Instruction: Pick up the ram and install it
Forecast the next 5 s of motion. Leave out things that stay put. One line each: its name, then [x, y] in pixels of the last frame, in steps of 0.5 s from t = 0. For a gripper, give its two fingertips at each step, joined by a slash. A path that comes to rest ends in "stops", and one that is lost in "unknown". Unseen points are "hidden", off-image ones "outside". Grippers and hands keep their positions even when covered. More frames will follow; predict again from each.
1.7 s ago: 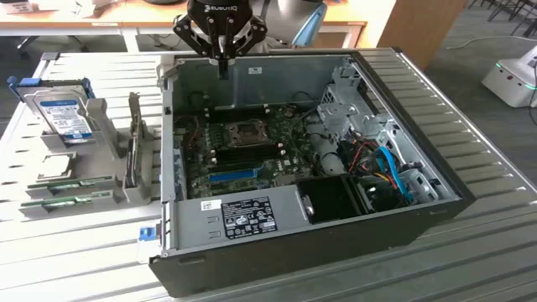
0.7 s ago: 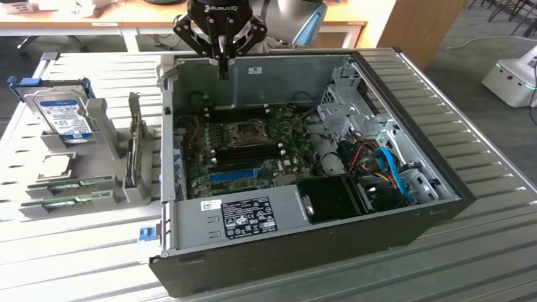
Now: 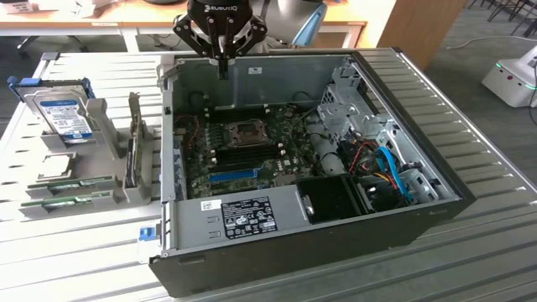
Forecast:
black Robotiq gripper: [221, 79]/[226, 79] [219, 79]/[224, 79] [215, 80]/[220, 80] [209, 80]/[214, 80] [203, 80]/[209, 80] [197, 81]/[202, 81] [188, 82]/[193, 82] [179, 82]/[184, 82] [169, 83]/[174, 83] [160, 84]/[165, 84] [150, 85]/[156, 85]

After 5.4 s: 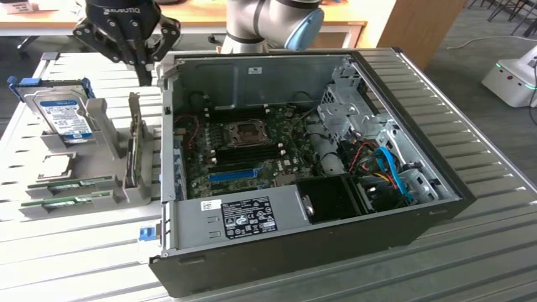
black Robotiq gripper: [143, 86]/[149, 86] [132, 86]/[138, 86] [121, 87]/[127, 87] [110, 88]/[116, 88] [99, 89]/[106, 89] [87, 90]/[94, 90] [76, 91]/[83, 91] [65, 92]/[72, 92] [54, 93]/[61, 93] [42, 95]/[49, 94] [30, 96]/[38, 96]

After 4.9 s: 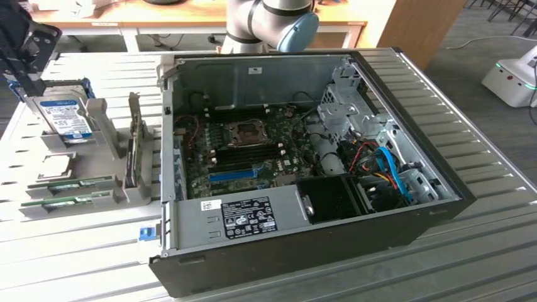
black Robotiq gripper: [32, 96]/[39, 96] [23, 97]/[31, 97] [18, 97]/[25, 97] [18, 98]/[25, 97] [17, 99]/[25, 98] [15, 100]/[24, 100] [14, 102]/[23, 102] stops

